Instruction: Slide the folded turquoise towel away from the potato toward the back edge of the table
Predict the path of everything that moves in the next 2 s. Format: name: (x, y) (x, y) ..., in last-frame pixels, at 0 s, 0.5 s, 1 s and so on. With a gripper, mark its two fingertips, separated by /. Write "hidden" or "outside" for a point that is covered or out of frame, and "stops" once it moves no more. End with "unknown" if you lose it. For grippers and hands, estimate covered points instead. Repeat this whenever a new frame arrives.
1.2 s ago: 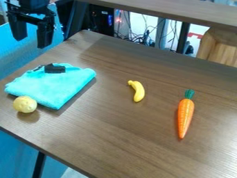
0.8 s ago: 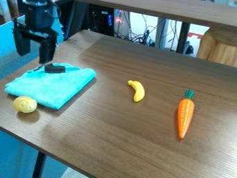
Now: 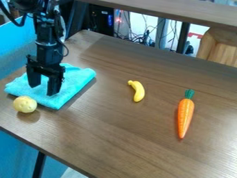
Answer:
folded turquoise towel: (51, 85) (60, 74) (68, 64) (74, 61) (79, 63)
black robot gripper: (35, 86)/(52, 94) (47, 77)/(63, 84) (58, 68)/(75, 73) (65, 61)/(82, 66) (69, 56)/(87, 62)

